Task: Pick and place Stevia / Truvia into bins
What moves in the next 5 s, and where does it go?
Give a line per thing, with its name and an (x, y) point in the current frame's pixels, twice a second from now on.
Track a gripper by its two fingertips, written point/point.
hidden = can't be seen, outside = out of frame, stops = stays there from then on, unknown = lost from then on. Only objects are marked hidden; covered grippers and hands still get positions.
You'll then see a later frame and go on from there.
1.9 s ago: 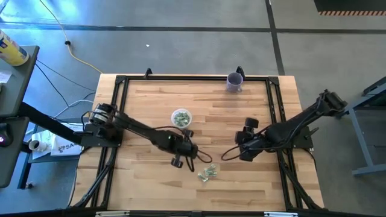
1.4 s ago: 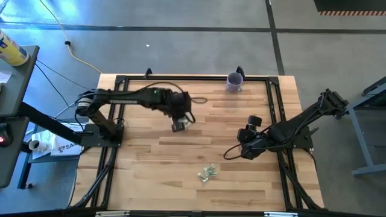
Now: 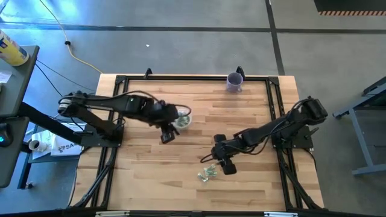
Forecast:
green and white sweetener packet: (210, 169) (210, 169) hidden hidden hidden hidden hidden (182, 116) stops
robot's left gripper: (175, 120)/(177, 127) (172, 128)/(174, 134) (171, 128)/(174, 134) (167, 130)/(170, 137) (150, 129)/(154, 135) (143, 126)/(147, 132) (144, 123)/(149, 128) (154, 121)/(158, 125) (166, 113)/(167, 114) (173, 115)/(174, 115) (171, 118)/(172, 119)
robot's right gripper: (216, 164)/(214, 155) (213, 169)/(211, 163) (212, 171)/(211, 167) (203, 153)/(203, 153) (182, 117)/(182, 117) (178, 117)/(178, 116) (184, 117)/(184, 113) (191, 114)/(191, 110) (211, 121)/(212, 117) (213, 123)/(214, 120) (215, 138)/(215, 134)

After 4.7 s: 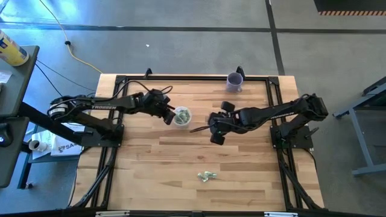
green and white sweetener packet: (210, 175) hidden hidden hidden hidden hidden hidden hidden (180, 117) stops
robot's left gripper: (175, 114)/(176, 115) (171, 122)/(171, 123) (165, 123)/(166, 125) (164, 122)/(165, 127) (162, 126)/(163, 129) (155, 121)/(155, 123) (152, 119)/(153, 122) (152, 117)/(153, 119) (153, 117)/(154, 120) (155, 123)/(155, 125) (156, 124)/(156, 127)
robot's right gripper: (213, 124)/(214, 120) (220, 154)/(219, 151) (217, 179)/(214, 169) (210, 177)/(211, 167) (215, 163)/(215, 163) (187, 124)/(187, 124) (179, 116)/(179, 115) (181, 116)/(181, 108) (202, 153)/(200, 144) (201, 177)/(201, 168) (201, 176)/(203, 168)

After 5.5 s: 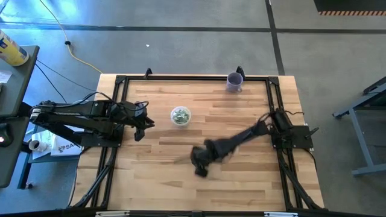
robot's left gripper: (154, 122)/(155, 125) (150, 120)/(151, 123) (149, 119)/(150, 122) (150, 116)/(151, 119) (157, 116)/(157, 118) (156, 123)/(155, 126) (143, 118)/(142, 122) (148, 124)/(147, 127) (152, 121)/(151, 123) (154, 120)/(153, 122) (154, 121)/(154, 123)
robot's right gripper: (201, 160)/(201, 159) (176, 109)/(176, 109) (181, 116)/(182, 115) (185, 113)/(186, 109) (198, 113)/(199, 107) (230, 100)/(230, 95) (250, 104)/(252, 100) (238, 122)/(238, 118) (250, 122)/(248, 119) (248, 127)/(246, 124) (242, 117)/(242, 114)

